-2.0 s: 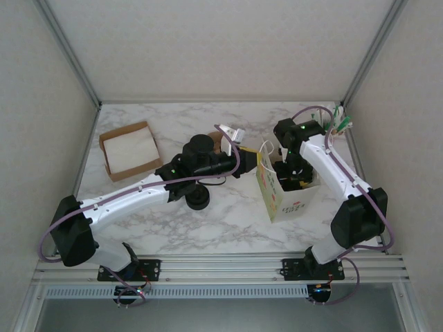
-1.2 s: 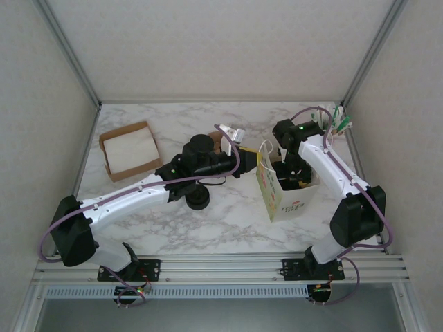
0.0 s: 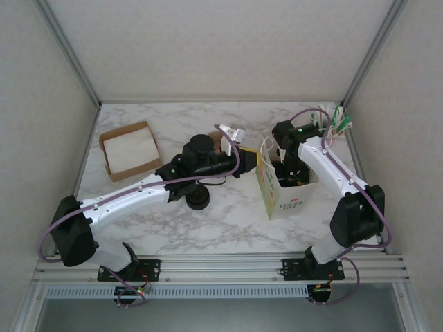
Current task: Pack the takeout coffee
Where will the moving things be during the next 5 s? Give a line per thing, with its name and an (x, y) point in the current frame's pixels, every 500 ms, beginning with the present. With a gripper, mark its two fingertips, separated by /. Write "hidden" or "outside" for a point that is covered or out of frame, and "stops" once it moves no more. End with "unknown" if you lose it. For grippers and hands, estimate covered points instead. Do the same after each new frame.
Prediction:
robot's right gripper: (278, 185)/(295, 184) (278, 185)/(295, 183) (277, 185)/(295, 184) (277, 184)/(294, 183) (276, 184)/(295, 183) (275, 184)/(296, 183) (275, 183)/(298, 182) (275, 183)/(299, 181) (275, 179)/(300, 177) (277, 172)/(302, 171) (279, 169)/(305, 168)

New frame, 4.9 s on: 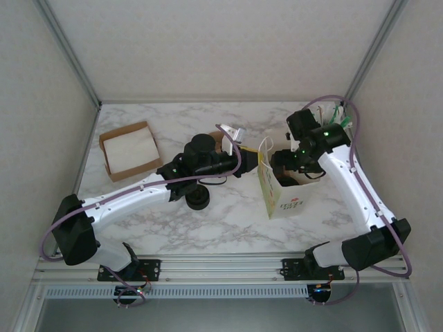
printed paper bag: (287, 174) (287, 174) (287, 174) (287, 174) (287, 174) (287, 174) (287, 174) (287, 174) (285, 174) (280, 173) (277, 173)
robot's left gripper: (258, 153)/(261, 155) (258, 151)/(262, 153) (257, 148)/(263, 151) (247, 142)/(261, 150) (239, 147)/(254, 155) (242, 165)/(251, 167) (251, 178)/(258, 179) (252, 180)/(258, 181) (251, 179)/(257, 179) (250, 177)/(256, 177) (246, 170)/(252, 170)
robot's right gripper: (279, 169)/(305, 168) (281, 165)/(307, 165) (285, 158)/(312, 159) (308, 153)/(330, 155) (341, 159)/(356, 164) (336, 177)/(345, 187) (316, 182)/(322, 192) (308, 177)/(313, 187) (299, 174)/(304, 184) (292, 173)/(297, 183) (288, 175)/(294, 184)

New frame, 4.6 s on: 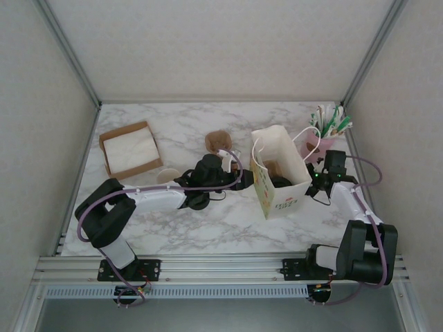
white wrapped straw: (317, 129) (317, 129) (317, 129) (317, 129) (317, 129) (317, 129) (317, 129) (317, 129) (318, 126) (320, 120) (322, 112)
robot's left gripper: (249, 176)/(255, 176) (245, 168)/(251, 168) (225, 152)/(237, 152) (210, 129)/(229, 130) (208, 128)/(226, 129) (208, 129)/(226, 129) (208, 129)/(226, 129) (208, 129)/(226, 129) (208, 129)/(226, 129) (206, 128)/(224, 128) (199, 127)/(216, 128)
robot's right gripper: (290, 173)/(295, 182) (291, 172)/(299, 181) (312, 143)/(325, 152) (323, 127)/(329, 131) (317, 119)/(322, 122) (315, 119)/(319, 122) (315, 118)/(319, 120) (316, 120)/(317, 121) (319, 119)/(319, 119) (329, 112)/(329, 112) (342, 104)/(342, 104)

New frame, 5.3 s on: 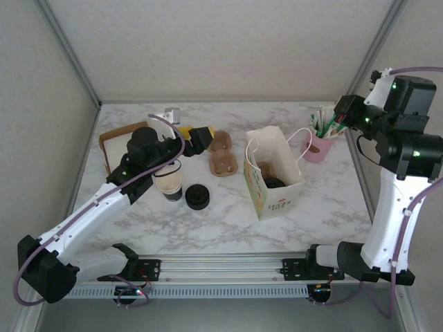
white wrapped straw: (324, 108) (308, 122) (291, 136) (276, 147) (266, 154) (266, 168) (275, 176) stops
robot's left gripper: (193, 128)/(211, 128) (185, 135)/(203, 133) (184, 137)/(202, 135) (184, 138)/(203, 136) (184, 138)/(204, 136) (186, 139)/(206, 137) (174, 134)/(195, 129) (143, 131)/(165, 120) (122, 135)/(139, 125) (123, 146)/(137, 139) (126, 151)/(137, 146)
robot's right gripper: (340, 104)/(340, 104) (323, 115)/(323, 115) (309, 128)/(309, 128) (286, 135)/(286, 135) (271, 136)/(272, 136) (264, 133)/(270, 133) (262, 124)/(277, 125) (240, 125)/(262, 124) (215, 138)/(236, 131) (211, 147)/(232, 138) (211, 147)/(232, 138)

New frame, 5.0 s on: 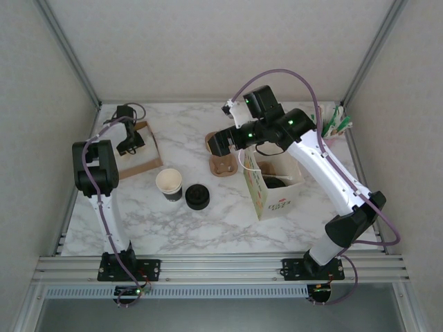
white paper napkin: (131, 150) (131, 149) (131, 149) (130, 149) (129, 147) (141, 132) (157, 114) (201, 111) (251, 113) (292, 125) (291, 135)
robot's left gripper: (126, 151)/(137, 146) (127, 150)/(135, 146) (128, 147)/(133, 145) (126, 144)/(131, 142) (125, 139)/(126, 139) (123, 127)/(123, 127) (147, 105)/(147, 105) (200, 95)/(200, 95) (241, 85)/(241, 85) (284, 114)/(284, 114) (277, 134)/(277, 134)
robot's right gripper: (211, 147)/(232, 138) (211, 147)/(232, 139) (211, 148)/(232, 139) (210, 148)/(231, 139) (208, 148)/(229, 138) (209, 143)/(232, 134) (229, 126)/(256, 119) (265, 122)/(297, 119) (303, 129)/(338, 131) (335, 136)/(373, 144) (325, 137)/(363, 142)

